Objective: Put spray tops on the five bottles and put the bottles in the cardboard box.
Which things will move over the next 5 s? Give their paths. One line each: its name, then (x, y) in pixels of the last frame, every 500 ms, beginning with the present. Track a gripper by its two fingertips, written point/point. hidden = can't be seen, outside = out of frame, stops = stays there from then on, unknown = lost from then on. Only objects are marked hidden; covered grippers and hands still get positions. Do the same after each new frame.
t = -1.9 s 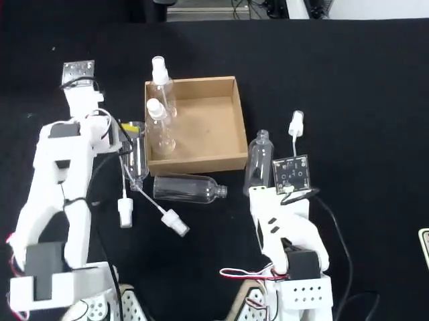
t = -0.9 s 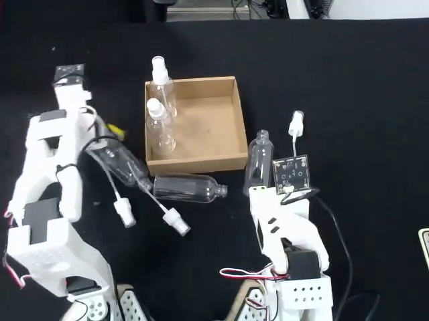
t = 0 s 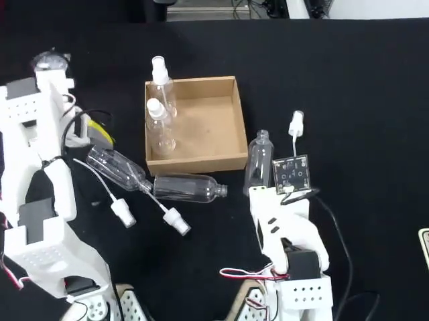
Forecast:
clear plastic bottle: (118, 169) (118, 169) (116, 168) (109, 164) (91, 160) (33, 154) hidden hidden hidden (5, 223) (14, 219)
white spray top with tube: (162, 207) (162, 207) (162, 207) (159, 210) (155, 214) (149, 222) stops
white spray top with tube: (111, 197) (111, 197) (110, 198) (102, 207) (96, 213) (100, 209) stops
left gripper: (75, 152)/(113, 144) (80, 158)/(115, 142) (85, 163)/(116, 142) (87, 165)/(115, 147) (76, 165)/(103, 149) (15, 155)/(42, 138) (0, 231)/(16, 219) (0, 228)/(15, 228) (0, 226)/(13, 238) (0, 224)/(12, 247) (23, 230)/(39, 205)

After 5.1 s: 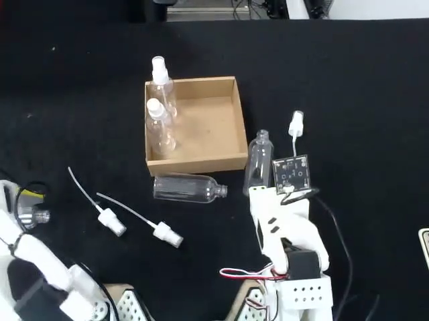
clear plastic bottle: (16, 218) (12, 232) (12, 231) (4, 215) (1, 214) (11, 216) (23, 217) (33, 219) (37, 222) (32, 233) (21, 251)
left gripper: (28, 231)/(44, 197) (11, 242)/(30, 203) (1, 245)/(20, 223) (0, 226)/(20, 231) (0, 215)/(12, 238) (5, 214)/(21, 242) (10, 215)/(35, 245) (16, 215)/(47, 247) (21, 214)/(50, 242) (18, 228)/(45, 243) (9, 253)/(35, 247)
right gripper: (271, 189)/(290, 187) (271, 189)/(290, 187) (271, 189)/(290, 187) (271, 189)/(290, 187) (271, 189)/(290, 187) (271, 189)/(290, 187) (271, 189)/(290, 187) (271, 189)/(290, 187) (271, 189)/(290, 187) (248, 203)/(266, 196) (209, 226)/(227, 211)

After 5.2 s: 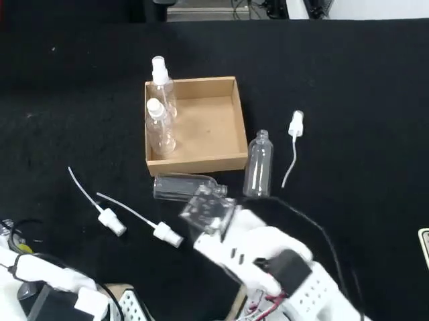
clear plastic bottle: (17, 258) (17, 258) (17, 258) (12, 245) (50, 201) (92, 161) (106, 149) (106, 142) (103, 142) (84, 136) (82, 133)
white spray top with tube: (149, 222) (149, 222) (149, 222) (162, 206) (250, 184) (331, 171) (358, 172) (360, 169) (364, 164) (358, 171) (359, 171)
left gripper: (5, 262)/(31, 249) (5, 262)/(31, 249) (5, 262)/(31, 249) (1, 245)/(22, 232) (37, 202)/(64, 194) (77, 166)/(112, 161) (94, 154)/(127, 148) (95, 142)/(126, 138) (92, 143)/(122, 137) (72, 138)/(97, 122) (68, 134)/(96, 120)
right gripper: (193, 235)/(211, 217) (165, 244)/(180, 223) (162, 240)/(172, 227) (176, 224)/(185, 213) (256, 204)/(267, 197) (328, 191)/(341, 189) (346, 190)/(360, 193) (345, 185)/(359, 190) (348, 179)/(360, 185) (343, 184)/(355, 191) (343, 183)/(358, 191)

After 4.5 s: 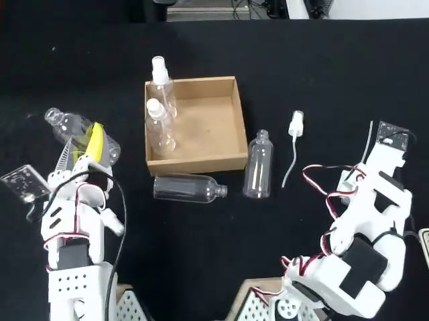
clear plastic bottle: (84, 136) (82, 133) (80, 130) stops
white spray top with tube: (358, 171) (359, 171) (360, 171) (361, 171) (362, 174) (362, 175) (372, 188) hidden hidden hidden hidden
left gripper: (72, 138)/(97, 122) (68, 134)/(96, 120) (64, 131)/(95, 117) (60, 128)/(95, 114) stops
right gripper: (343, 184)/(355, 191) (343, 183)/(358, 191) (342, 183)/(361, 191) (342, 182)/(363, 191) (347, 195)/(357, 178) (351, 198)/(354, 182) (352, 197)/(357, 184) (346, 185)/(357, 176) (334, 179)/(346, 169) (336, 183)/(347, 174) (350, 166)/(362, 157)

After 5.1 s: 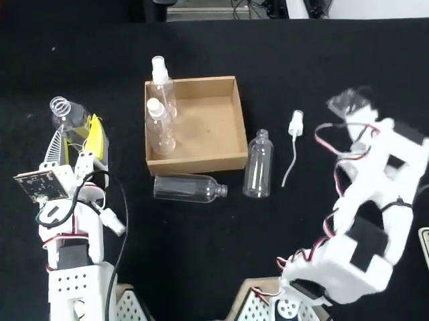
clear plastic bottle: (78, 128) (79, 126) (94, 127) (116, 128) (117, 128) (117, 128) (117, 128) (118, 129) (118, 129) (118, 129) (98, 132)
white spray top with tube: hidden hidden (236, 73) (170, 58) (125, 35) (97, 45) (110, 77) (124, 105) (121, 109) (121, 107) (99, 108)
left gripper: (60, 128)/(95, 114) (61, 126)/(96, 113) (76, 125)/(112, 115) (98, 118)/(134, 119) (99, 118)/(136, 120) (99, 118)/(136, 120) (100, 118)/(136, 120) (100, 118)/(137, 120) (101, 118)/(137, 120) (101, 118)/(137, 120) (80, 123)/(116, 122)
right gripper: (353, 161)/(365, 152) (306, 95)/(324, 87) (216, 67)/(245, 55) (141, 43)/(174, 28) (95, 12)/(128, 0) (69, 25)/(99, 9) (88, 68)/(114, 51) (105, 96)/(123, 81) (101, 99)/(122, 78) (140, 94)/(163, 64) (239, 107)/(266, 96)

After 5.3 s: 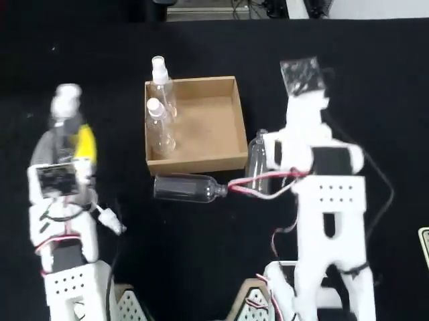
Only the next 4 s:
clear plastic bottle: (68, 137) (23, 145) (6, 154) (5, 163) (4, 167) (4, 167) (6, 168) (10, 170) (13, 170)
white spray top with tube: (66, 109) hidden hidden hidden hidden hidden hidden (1, 183) (2, 185)
left gripper: (50, 131)/(86, 124) (14, 139)/(30, 124) (0, 152)/(13, 135) (0, 165)/(17, 151) (0, 169)/(15, 156) (0, 169)/(13, 155) (1, 168)/(17, 152) (2, 167)/(24, 149) (5, 167)/(22, 147)
right gripper: (282, 130)/(308, 128) (255, 159)/(277, 155) (243, 173)/(264, 167) stops

